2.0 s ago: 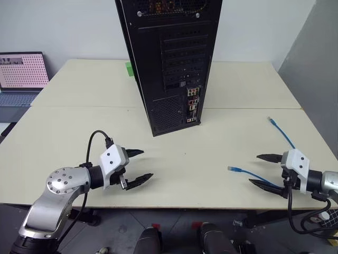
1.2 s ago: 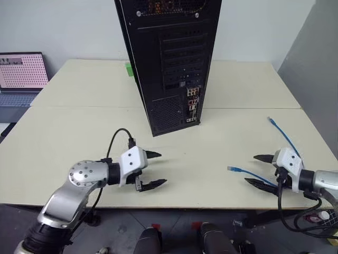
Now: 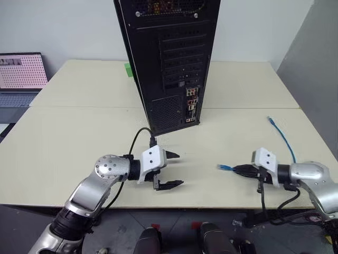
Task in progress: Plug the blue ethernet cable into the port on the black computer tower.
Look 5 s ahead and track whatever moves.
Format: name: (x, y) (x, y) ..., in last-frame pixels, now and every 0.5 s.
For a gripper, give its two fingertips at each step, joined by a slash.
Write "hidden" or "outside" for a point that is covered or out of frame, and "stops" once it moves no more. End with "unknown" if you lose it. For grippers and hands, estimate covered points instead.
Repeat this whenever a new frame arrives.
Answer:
blue ethernet cable: (265, 156) (243, 158) (241, 159) (241, 159) (241, 158) (241, 157) (243, 158) (242, 158) (241, 159) (241, 148) (239, 142)
left gripper: (180, 156)/(184, 182) (191, 156)/(195, 179) (193, 153)/(195, 175) (194, 160)/(194, 171) (195, 161)/(194, 167) (192, 159)/(190, 165) (198, 158)/(195, 164) (196, 155)/(194, 160) (192, 148)/(192, 162) (172, 130)/(185, 142) (159, 118)/(179, 128)
right gripper: (232, 168)/(232, 170) (204, 165)/(204, 168) (202, 168)/(202, 170) (202, 166)/(202, 170) (208, 164)/(206, 176) (213, 156)/(210, 171) (199, 156)/(194, 168) (198, 157)/(195, 161) (199, 156)/(197, 160) (202, 127)/(200, 130) (201, 109)/(199, 111)

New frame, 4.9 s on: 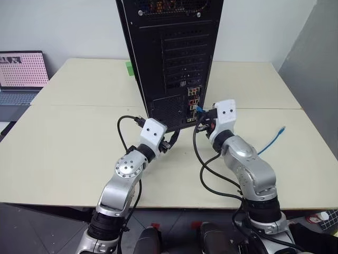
right gripper: (202, 110)/(200, 112) (198, 106)/(195, 109) (195, 107)/(193, 109) stops

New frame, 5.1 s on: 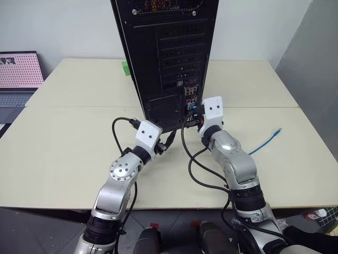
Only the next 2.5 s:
left gripper: (156, 119)/(176, 129) (156, 119)/(176, 129) (156, 119)/(176, 129) (153, 113)/(172, 127) (149, 115)/(168, 129) (145, 117)/(163, 132)
right gripper: (194, 106)/(192, 108) (194, 105)/(192, 107) (192, 104)/(190, 106) (189, 103)/(187, 105) (197, 105)/(187, 113) (206, 109)/(188, 121)

